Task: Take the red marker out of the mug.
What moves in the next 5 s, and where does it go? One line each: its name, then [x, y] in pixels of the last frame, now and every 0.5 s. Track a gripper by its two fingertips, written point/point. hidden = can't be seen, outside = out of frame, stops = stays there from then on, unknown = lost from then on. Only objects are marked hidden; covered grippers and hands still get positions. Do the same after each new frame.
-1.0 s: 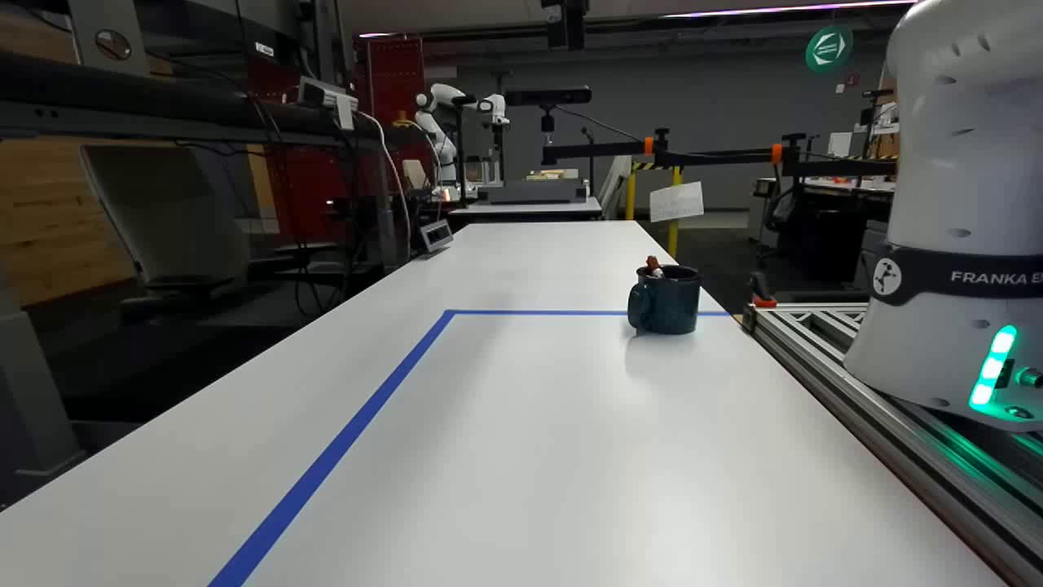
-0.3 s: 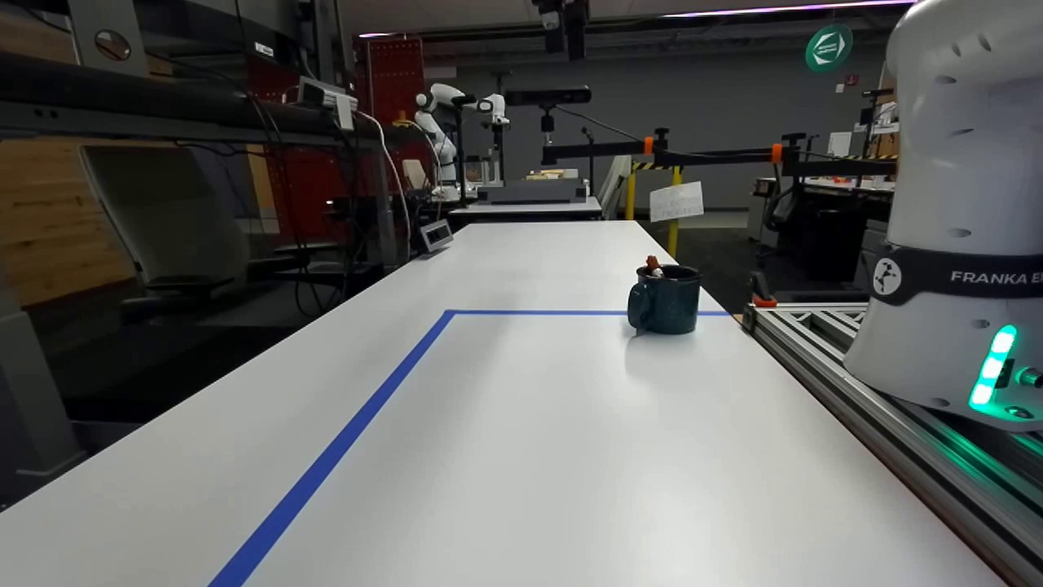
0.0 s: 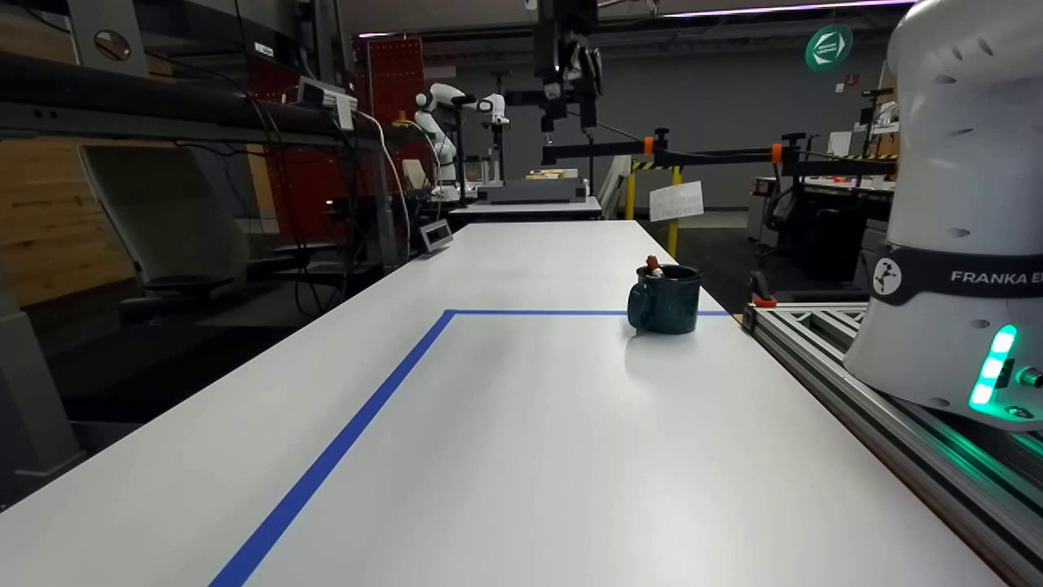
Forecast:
gripper: [589, 130]/[562, 124] [613, 202]/[584, 205] [636, 228]/[608, 238] [643, 232]/[616, 244] [662, 244]/[635, 255] [668, 246]/[639, 255] [669, 254]/[642, 263] [663, 259]/[644, 265] [662, 261]/[646, 266] [656, 263]/[646, 267] [653, 264]/[647, 266]

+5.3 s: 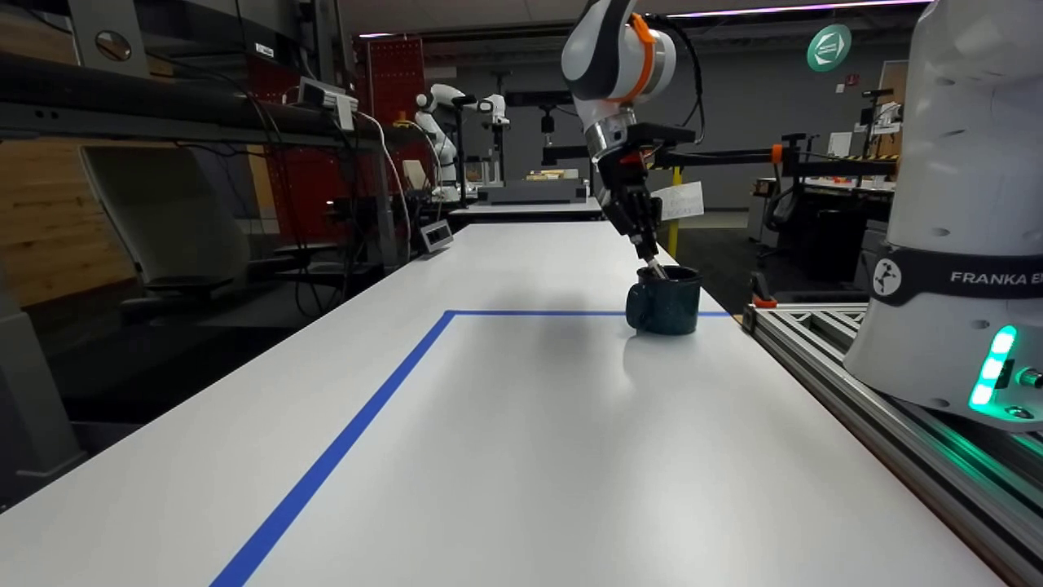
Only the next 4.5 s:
red marker: [662, 276] [654, 246] [643, 242] [640, 282] [639, 333] [610, 346] [592, 349] stops
gripper: [652, 255]/[647, 256] [643, 220]/[637, 221] [626, 209]/[621, 208] [620, 259]/[615, 257] [619, 309]/[614, 309] [588, 337]/[583, 339] [564, 341]/[561, 344] [577, 326]/[570, 337] [615, 276]/[611, 289] [610, 224]/[619, 237]

